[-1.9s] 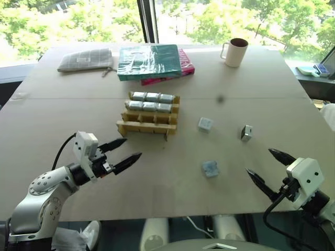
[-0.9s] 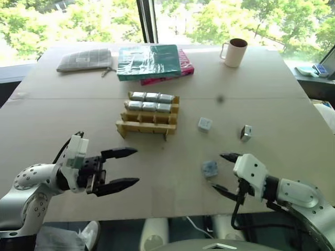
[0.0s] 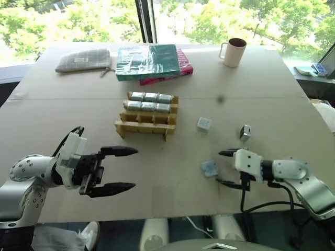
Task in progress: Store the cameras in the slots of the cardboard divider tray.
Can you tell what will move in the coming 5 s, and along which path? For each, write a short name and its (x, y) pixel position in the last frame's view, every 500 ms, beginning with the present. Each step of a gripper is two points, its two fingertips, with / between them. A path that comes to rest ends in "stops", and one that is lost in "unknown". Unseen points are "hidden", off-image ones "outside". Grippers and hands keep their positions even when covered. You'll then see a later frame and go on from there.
blue-gray wrapped camera: (210, 169) (209, 167) (207, 158) (200, 125) (194, 119) (189, 115) (152, 106) (134, 103) (130, 111) (123, 111) (125, 112)
left gripper: (139, 151)/(136, 185) (138, 150)/(137, 182) (146, 138)/(151, 160) (178, 116)/(188, 120) (186, 116)/(194, 120) (183, 113)/(190, 115) (149, 101)/(153, 108) (132, 98)/(135, 107) (129, 104)/(131, 114) (125, 105)/(124, 115) (127, 105)/(126, 116)
right gripper: (218, 153)/(215, 179) (213, 155)/(210, 176) (209, 149)/(205, 166) (204, 115)/(198, 133) (197, 108)/(191, 130) (198, 103)/(188, 134) (206, 103)/(194, 135) (205, 105)/(192, 137) (202, 104)/(189, 136) (200, 106)/(187, 138) (198, 109)/(184, 145)

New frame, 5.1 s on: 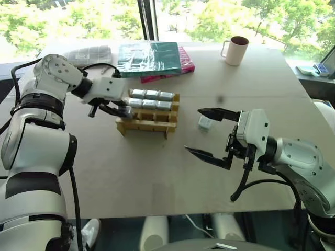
blue-gray wrapped camera: (126, 112) (129, 112) (131, 112) (133, 115) (133, 115) (133, 115) (133, 115) (133, 115) (129, 116) (124, 119) (124, 119)
black and silver camera: hidden hidden hidden hidden hidden (244, 131) (246, 131) (247, 131) (216, 119) (152, 106) (134, 112)
light gray wrapped camera: (205, 124) (205, 124) (205, 124) (205, 124) (205, 124) (205, 124) (205, 124) (205, 124) (202, 124) (197, 124) (197, 124)
left gripper: (128, 106)/(127, 116) (130, 106)/(129, 116) (132, 107)/(131, 117) (136, 100)/(130, 123) (155, 125)/(157, 148) (167, 144)/(174, 169) (166, 148)/(174, 178) (164, 144)/(173, 174) (143, 136)/(156, 158) (105, 126)/(125, 138) (89, 128)/(111, 137)
right gripper: (197, 110)/(184, 146) (197, 112)/(183, 149) (197, 113)/(182, 150) (197, 116)/(183, 153) (224, 118)/(207, 145) (248, 119)/(229, 138) (249, 120)/(234, 133) (250, 120)/(237, 131) (217, 112)/(208, 120) (153, 100)/(145, 109) (135, 106)/(128, 115)

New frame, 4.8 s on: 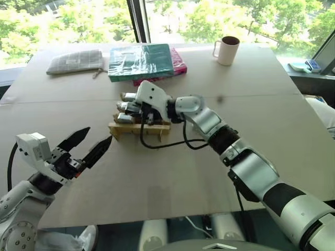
blue-gray wrapped camera: (124, 119) (124, 119) (124, 119) (124, 119) (124, 119) (124, 119) (126, 117) (128, 116) hidden (134, 115) (134, 115)
black and silver camera: (132, 109) (138, 117) (139, 117) (138, 119) (138, 120) (140, 120) (142, 118) (145, 117) (147, 117) stops
light gray wrapped camera: (197, 124) hidden hidden hidden (198, 123) (201, 117) (196, 115) (186, 120) (177, 110) (164, 99) (163, 113)
left gripper: (91, 127)/(112, 135) (86, 129)/(108, 140) (81, 138)/(102, 149) (99, 136)/(116, 151) (115, 138)/(128, 154) (133, 135)/(146, 150) (159, 126)/(170, 137) (179, 117)/(188, 120) (170, 104)/(176, 108) (162, 92)/(164, 98) (162, 105)/(164, 112)
right gripper: (133, 102)/(125, 111) (138, 110)/(131, 120) (140, 108)/(135, 126) (179, 111)/(170, 130) (205, 111)/(195, 130) (204, 106)/(197, 123) (196, 106)/(192, 123) (185, 109)/(181, 130) (199, 106)/(191, 129) (221, 104)/(210, 129) (221, 111)/(208, 135)

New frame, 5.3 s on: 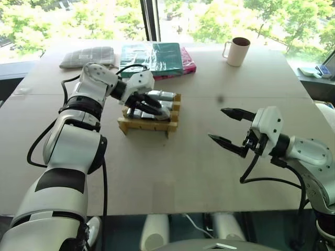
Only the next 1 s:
left gripper: (162, 106)/(162, 114) (164, 100)/(163, 116) (137, 98)/(145, 107)
right gripper: (220, 109)/(207, 134) (219, 109)/(206, 133) (237, 117)/(222, 136)

